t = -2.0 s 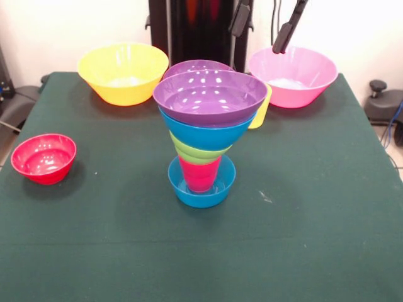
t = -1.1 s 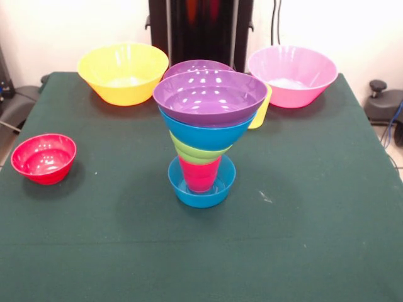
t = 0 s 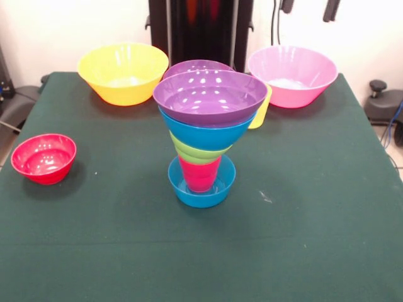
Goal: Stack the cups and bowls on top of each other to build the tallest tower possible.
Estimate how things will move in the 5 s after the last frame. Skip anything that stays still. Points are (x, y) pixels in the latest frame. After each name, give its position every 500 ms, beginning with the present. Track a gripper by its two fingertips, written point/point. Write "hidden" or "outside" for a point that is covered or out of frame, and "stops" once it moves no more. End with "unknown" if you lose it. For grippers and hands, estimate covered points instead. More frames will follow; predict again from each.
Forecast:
gripper: (325, 22)/(294, 15) (326, 54)/(297, 47) (321, 87)/(295, 80) (306, 110)/(283, 101) (304, 90)/(284, 80) (300, 59)/(280, 47) (301, 54)/(280, 42) (312, 59)/(291, 48) (324, 70)/(303, 60) (326, 82)/(306, 72) (314, 85)/(297, 74)

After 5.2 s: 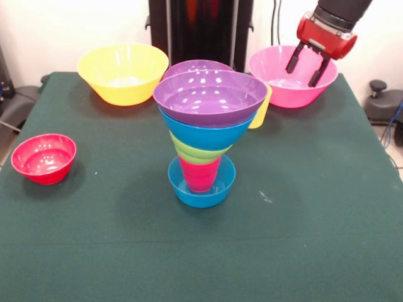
gripper: (308, 85)/(292, 74) (310, 91)/(294, 81) (316, 90)/(300, 80) (328, 89)/(311, 80) (331, 87)/(314, 78) (318, 75)/(303, 66) (307, 82)/(292, 72) (304, 87)/(289, 76) (308, 71)/(294, 59) (321, 65)/(306, 54) (338, 71)/(321, 60)

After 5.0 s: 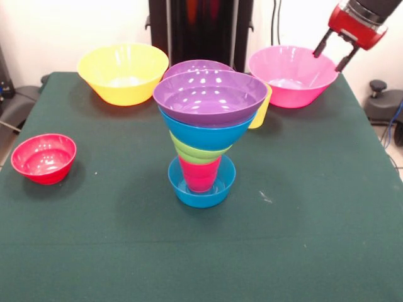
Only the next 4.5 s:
gripper: (339, 71)/(322, 60) (356, 76)/(338, 65) (361, 82)/(343, 71) (349, 89)/(332, 78) (329, 90)/(314, 78) (319, 91)/(304, 79) (318, 92)/(303, 79) (324, 91)/(309, 78) (328, 92)/(312, 80) (328, 96)/(312, 84)

